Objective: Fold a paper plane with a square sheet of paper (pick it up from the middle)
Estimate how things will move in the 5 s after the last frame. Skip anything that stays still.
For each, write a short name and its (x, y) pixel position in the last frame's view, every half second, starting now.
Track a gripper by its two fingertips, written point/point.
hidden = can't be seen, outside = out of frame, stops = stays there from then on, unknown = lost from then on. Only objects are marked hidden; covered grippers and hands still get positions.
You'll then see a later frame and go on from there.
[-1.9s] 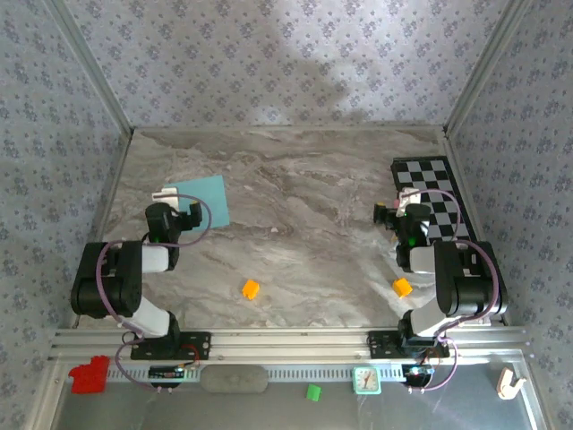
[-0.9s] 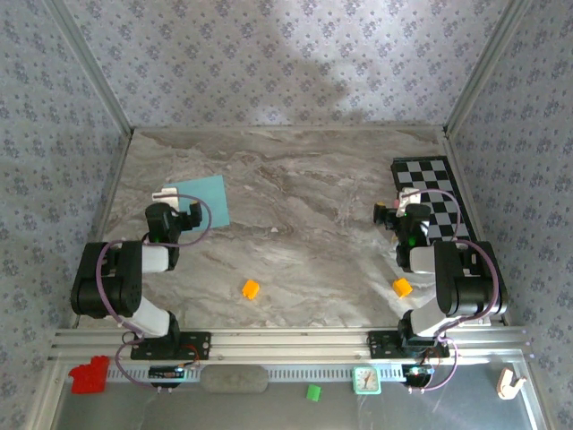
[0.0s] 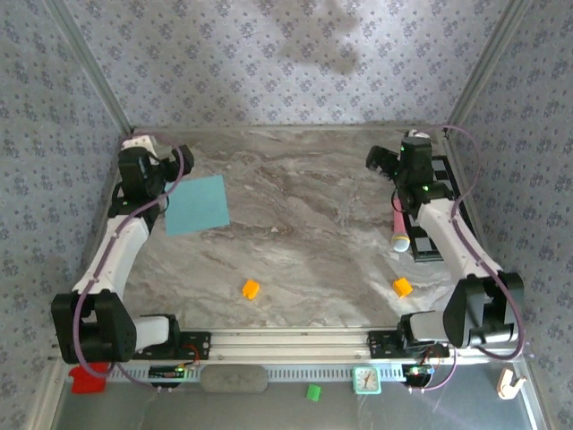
light blue paper sheet: (196, 205) (198, 206) (226, 219) (254, 233) (270, 241) (270, 244) (270, 244) (270, 243) (278, 238) (293, 213) (290, 227)
robot's left gripper: (153, 162)/(183, 150) (183, 196)/(204, 177) (190, 212)/(208, 191) (232, 223)/(250, 202) (260, 237)/(288, 226) (259, 232)/(287, 239) (260, 239)/(283, 246) (259, 239)/(281, 246) (269, 233)/(280, 236) (287, 212)/(294, 209) (280, 228)/(287, 225)
robot's right gripper: (377, 154)/(408, 166) (323, 181)/(349, 191) (311, 181)/(337, 190) (313, 188)/(339, 198) (333, 196)/(358, 210) (347, 198)/(371, 214) (347, 198)/(371, 214) (347, 198)/(371, 214) (346, 191)/(369, 206) (331, 188)/(345, 199) (308, 218)/(311, 220)

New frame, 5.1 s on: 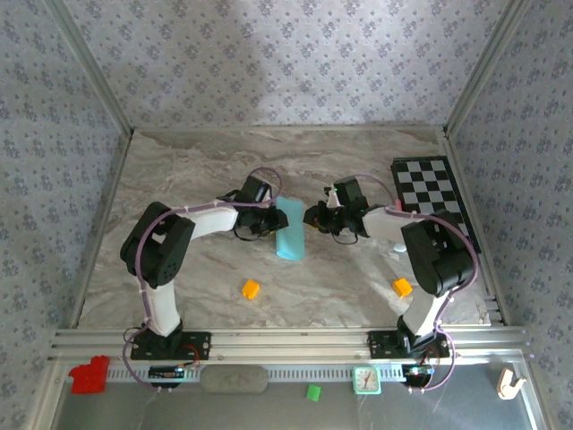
robot's left gripper: (280, 228)/(286, 225) (278, 230)/(284, 227) (269, 230)/(281, 226) (268, 236)/(286, 233) (268, 237)/(280, 236) stops
robot's right gripper: (304, 220)/(306, 222) (299, 232)/(300, 233) (297, 234)/(299, 235) (294, 230)/(298, 233) (308, 214)/(313, 219) (324, 216)/(330, 222) (332, 212)/(340, 220) (326, 215)/(335, 223) (306, 225)/(315, 231) (293, 228)/(297, 231) (290, 228)/(291, 230)

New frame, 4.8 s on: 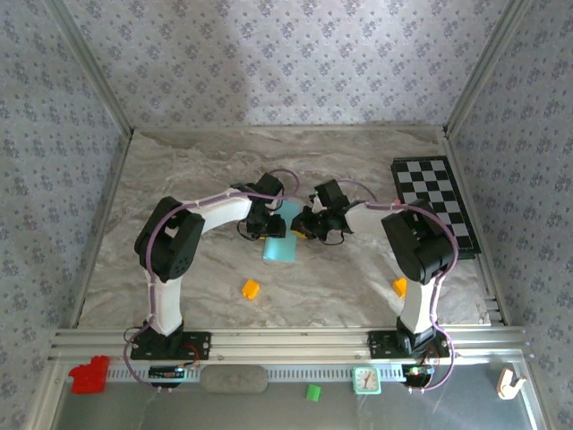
robot's left gripper: (267, 240)/(280, 240) (267, 240)/(280, 240) (264, 233)/(277, 231) (272, 221)/(278, 218) (278, 232)/(281, 231) (275, 233)/(277, 233) (260, 234)/(262, 233) (267, 225)/(269, 224) (268, 228)/(270, 227) (255, 218)/(257, 217) (273, 219)/(275, 218)

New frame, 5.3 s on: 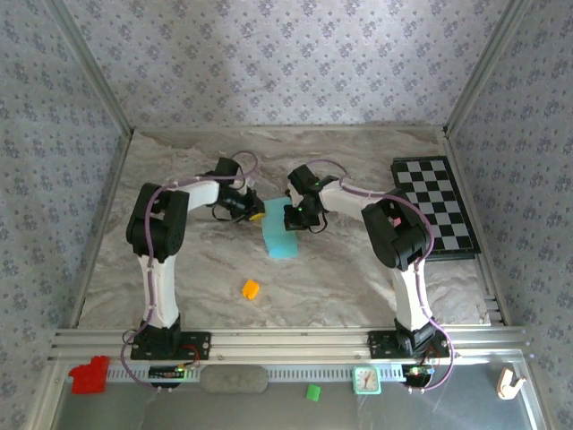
robot's left gripper: (262, 216)/(264, 214) (264, 209)/(266, 207) (262, 205)/(263, 204) (250, 200)/(252, 199) (274, 232)/(276, 231) (265, 239)/(266, 239) (272, 234)/(273, 234) (274, 242)/(275, 242) (272, 247)/(273, 247) (263, 256)/(264, 256) (271, 254)/(272, 254)

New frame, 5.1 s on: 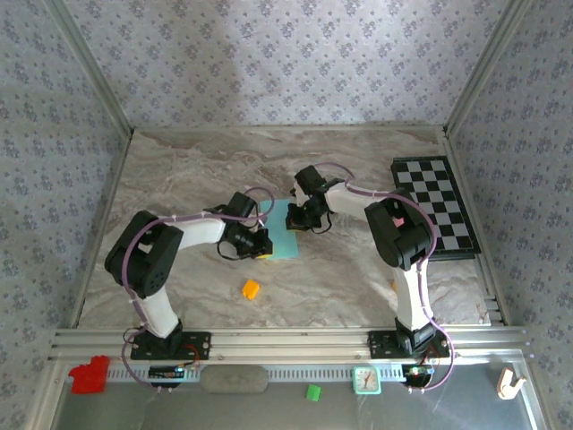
robot's left gripper: (271, 255)/(272, 255) (261, 260)/(264, 260) (269, 225)/(274, 222) (271, 227)/(275, 224) (270, 231)/(275, 227) (270, 231)/(274, 228) (270, 231)/(274, 228) (271, 231)/(275, 228) (271, 231)/(275, 228) (271, 231)/(275, 228) (274, 221)/(279, 217)
robot's right gripper: (292, 232)/(292, 232) (291, 230)/(292, 230) (289, 215)/(297, 217) (301, 228)/(314, 234) (296, 235)/(308, 241) (294, 242)/(305, 249) (292, 244)/(302, 250) (293, 243)/(297, 245) (294, 243)/(298, 246) (296, 246)/(298, 247) (303, 250)/(303, 250)

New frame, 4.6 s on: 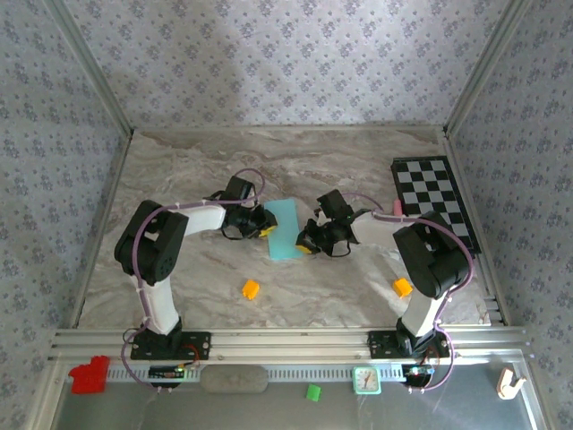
robot's right gripper: (297, 246)/(298, 247) (304, 250)/(304, 250) (291, 237)/(291, 237) (283, 236)/(283, 236) stops

